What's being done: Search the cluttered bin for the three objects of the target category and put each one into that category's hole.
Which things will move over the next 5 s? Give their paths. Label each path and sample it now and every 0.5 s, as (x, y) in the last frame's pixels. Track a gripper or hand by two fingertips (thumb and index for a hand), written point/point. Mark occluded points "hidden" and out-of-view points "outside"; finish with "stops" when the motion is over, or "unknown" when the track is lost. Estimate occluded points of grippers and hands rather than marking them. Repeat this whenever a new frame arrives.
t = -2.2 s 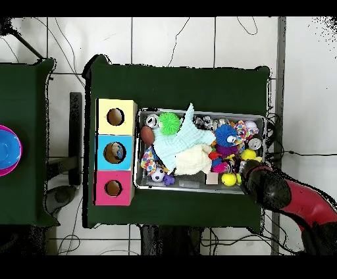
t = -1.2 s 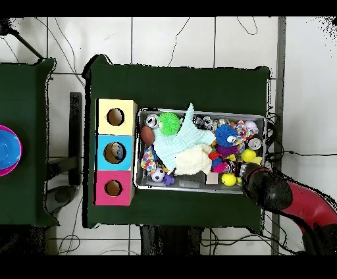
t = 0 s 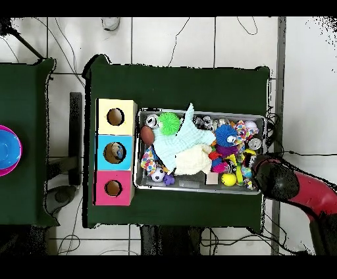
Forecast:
crushed silver can: (248, 161) (246, 160) (245, 161) (245, 159) (245, 157) (245, 154) (246, 154) (245, 157) (241, 160) (239, 159) (236, 156)
gripper: (251, 154)/(261, 156) (245, 155)/(255, 156) (241, 156)/(251, 157) (242, 155)/(250, 156) (246, 155)/(246, 155) (248, 156)/(248, 156) (253, 160)/(253, 160) (252, 164)/(252, 164) (248, 167)/(248, 167) (248, 168)/(248, 168) (246, 165)/(246, 165)

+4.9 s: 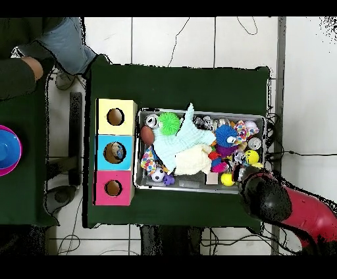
crushed silver can: (239, 157) (225, 153) (212, 154) (203, 153) (190, 151) (177, 151) (165, 151) (151, 151) (137, 149) (129, 147) (127, 142)
human hand: outside outside outside (0, 137)/(4, 140) outside outside (0, 169)/(1, 180) (0, 176)/(1, 185) outside outside outside
gripper: (247, 166)/(247, 166) (235, 161)/(235, 161) (220, 163)/(220, 163) (209, 161)/(209, 161) (198, 157)/(198, 157) (182, 157)/(182, 157) (171, 159)/(171, 159) (159, 160)/(159, 160) (141, 158)/(141, 158) (132, 156)/(132, 156) (132, 148)/(132, 148)

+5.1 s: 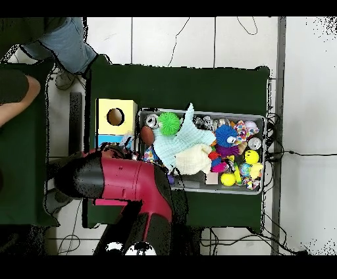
crushed silver can: (127, 141) (126, 142) (122, 145) (119, 145) (120, 145) (123, 147) (139, 147) (158, 150) (172, 155) (169, 161) (167, 163)
gripper: (133, 148)/(133, 148) (133, 149)/(133, 149) (125, 153)/(126, 153) (123, 152)/(123, 152) (126, 153)/(126, 153) (127, 155)/(127, 155) (144, 155)/(144, 155) (148, 167)/(148, 167) (175, 160)/(175, 160) (176, 166)/(176, 166) (175, 166)/(175, 166)

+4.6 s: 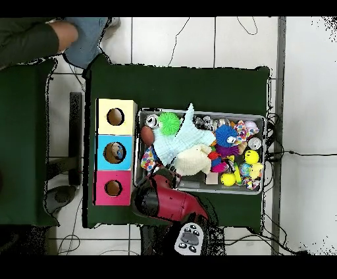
crushed silver can: (168, 162) (167, 164) (167, 162) (174, 166) (179, 168) (186, 170) (201, 178) (202, 184) (186, 184) (182, 184) (182, 185)
cream cloth: (193, 161) (193, 161) (193, 161) (195, 161) (197, 161) (199, 162) (203, 165) stops
gripper: (175, 167)/(176, 167) (174, 166)/(174, 166) (173, 164)/(173, 164) (181, 170)/(181, 170) (184, 171)/(184, 171) (188, 174)/(188, 174) (209, 188)/(209, 188) (209, 196)/(209, 196) (193, 194)/(193, 194) (186, 193)/(186, 193) (188, 196)/(188, 196)

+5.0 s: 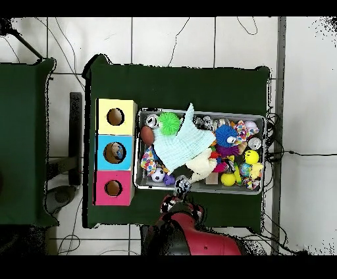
crushed silver can: (182, 185) (181, 188) (179, 195) (168, 194) (146, 191) (133, 185) (126, 178) (122, 170) (122, 162) (122, 158) (121, 156)
gripper: (188, 196)/(188, 196) (188, 199)/(188, 199) (185, 205)/(185, 205) (174, 203)/(174, 203) (153, 199)/(153, 199) (137, 192)/(137, 192) (129, 185)/(129, 185) (126, 178)/(126, 179) (127, 171)/(127, 171) (129, 167)/(129, 167) (126, 165)/(126, 166)

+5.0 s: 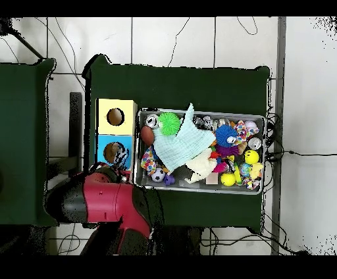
crushed silver can: (121, 156) (117, 158) (113, 158) (113, 155) (115, 153) stops
gripper: (126, 165)/(126, 166) (121, 170)/(121, 170) (116, 171)/(116, 171) (114, 168)/(123, 173) (115, 164)/(125, 170) (115, 162)/(125, 167) (141, 156)/(150, 163) (178, 164)/(186, 171) (184, 175)/(193, 182) (187, 180)/(196, 186) (205, 184)/(214, 189)

